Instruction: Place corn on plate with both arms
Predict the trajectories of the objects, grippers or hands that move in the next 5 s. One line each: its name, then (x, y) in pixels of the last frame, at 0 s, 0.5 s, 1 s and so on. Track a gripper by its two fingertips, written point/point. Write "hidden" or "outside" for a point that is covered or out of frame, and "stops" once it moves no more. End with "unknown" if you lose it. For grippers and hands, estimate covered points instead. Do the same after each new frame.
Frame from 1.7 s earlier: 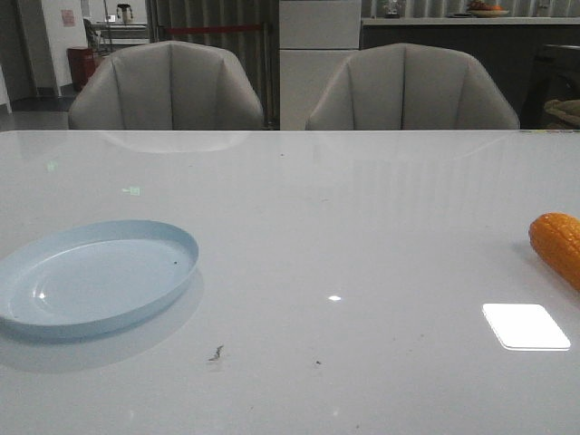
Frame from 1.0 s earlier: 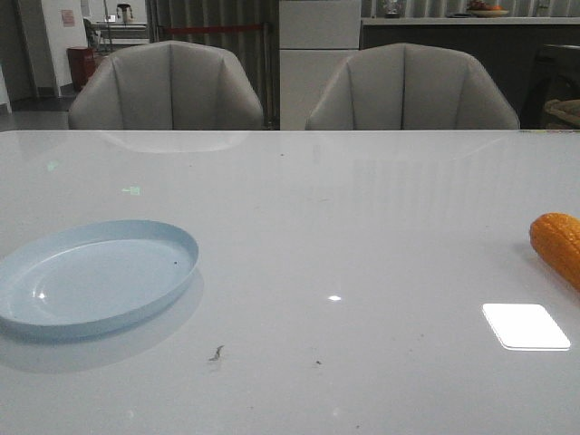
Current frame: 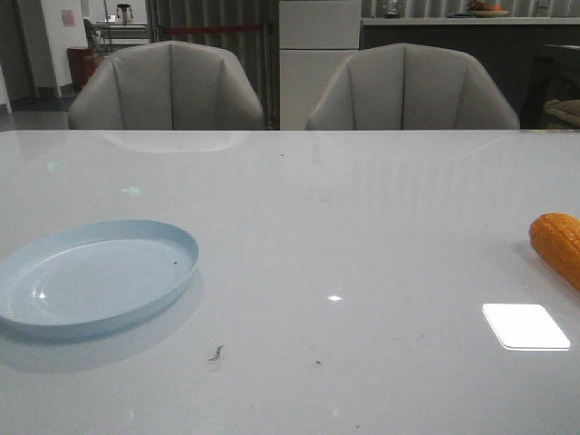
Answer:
light blue plate: (92, 277) (92, 277) (92, 277) (92, 277) (92, 277) (92, 277) (171, 212) (252, 145) (298, 181) (314, 282) (314, 282)
robot's left gripper: outside outside outside outside outside/(23, 238) outside/(22, 276) (23, 236)/(34, 234) (147, 86)/(156, 80) (229, 209)/(239, 206) (223, 265)/(245, 261) (217, 7)/outside

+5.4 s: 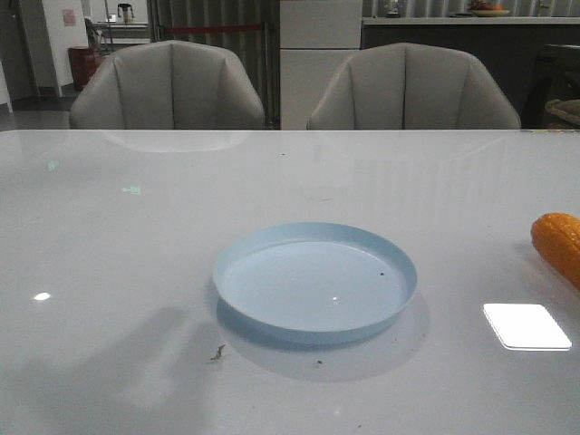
orange corn cob: (576, 255) (576, 255) (576, 255) (576, 255) (568, 245) (548, 222) (482, 207) (352, 217) (322, 268) stops
robot's right gripper: outside outside outside outside (571, 195)/outside (557, 268)/outside (445, 177)/(485, 172) (300, 232)/(339, 219) (271, 274)/(316, 257) (270, 145)/(316, 134) outside

